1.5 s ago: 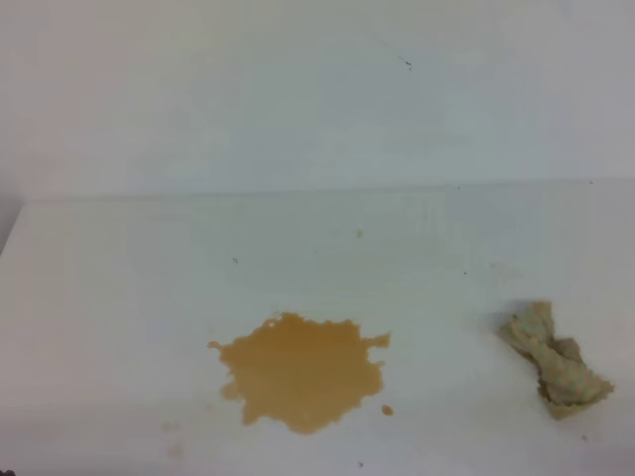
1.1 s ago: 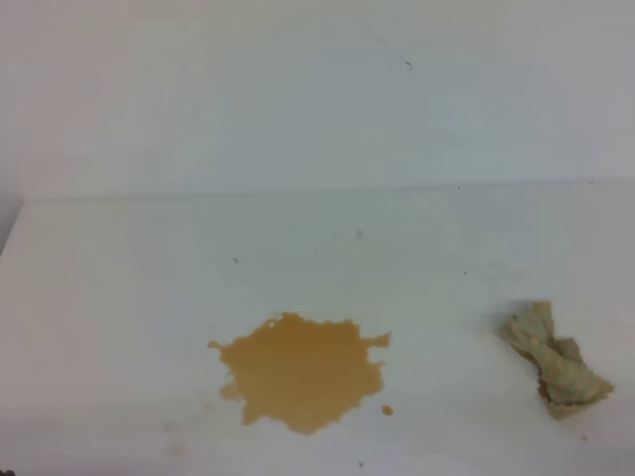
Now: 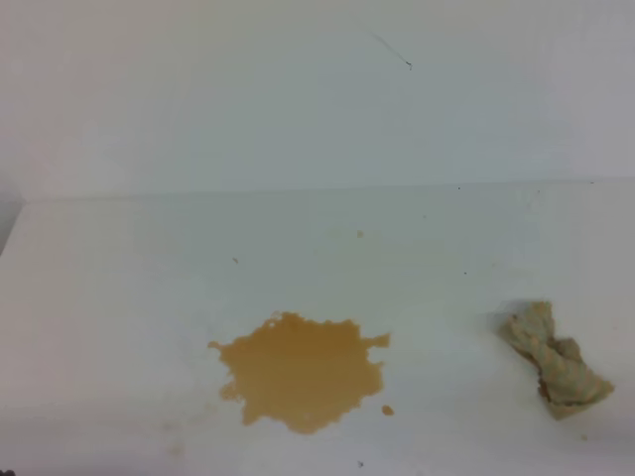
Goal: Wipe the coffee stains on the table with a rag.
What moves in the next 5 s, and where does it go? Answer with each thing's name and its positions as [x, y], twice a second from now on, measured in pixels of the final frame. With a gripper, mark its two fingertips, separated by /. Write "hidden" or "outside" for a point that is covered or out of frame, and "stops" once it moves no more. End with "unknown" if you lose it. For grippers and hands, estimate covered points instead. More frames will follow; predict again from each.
patterned beige rag: [556, 361] [556, 361] [556, 361] [556, 361] [556, 361] [556, 361] [556, 361] [555, 362] [515, 352] [424, 342] [356, 355]
robot's right gripper: outside outside outside outside outside outside [544, 320]/[605, 301] [531, 344]/[584, 328] [506, 326]/[512, 325] [397, 325]/[401, 324] [316, 340]/[319, 340]

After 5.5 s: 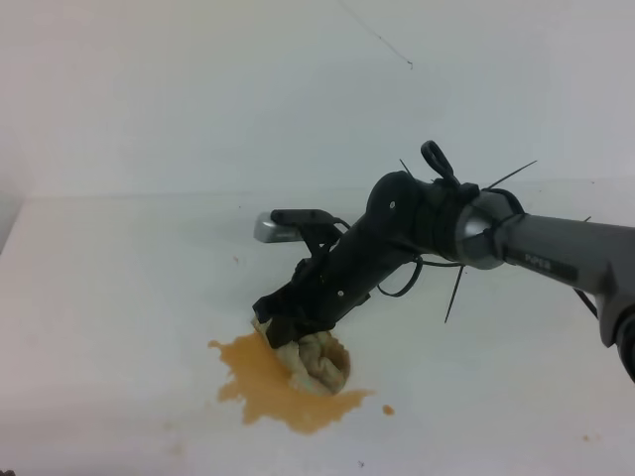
patterned beige rag: [308, 357] [282, 358] [257, 359] [240, 358] [274, 368] [238, 409] [250, 411] [323, 404] [406, 405] [357, 349] [257, 336]
robot's right gripper: [278, 342]/[281, 341] [267, 382]/[269, 381] [238, 359]/[241, 358] [212, 326]/[215, 325] [249, 365]/[252, 364] [212, 399]/[215, 397] [233, 396]/[236, 394] [310, 387]/[313, 385] [399, 374]/[402, 373] [328, 299]/[331, 297] [245, 319]/[248, 317]

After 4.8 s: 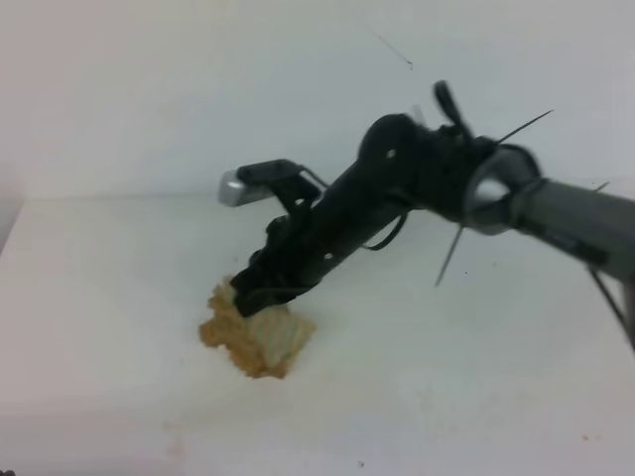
patterned beige rag: [256, 330] [258, 345] [386, 276] [514, 206] [552, 332] [549, 356] stops
robot's right gripper: [253, 301]/[256, 299] [283, 319]/[285, 318] [372, 246]/[375, 245] [498, 172]/[501, 171] [561, 293]/[566, 291] [527, 291]/[587, 269] [577, 197]/outside outside outside outside outside

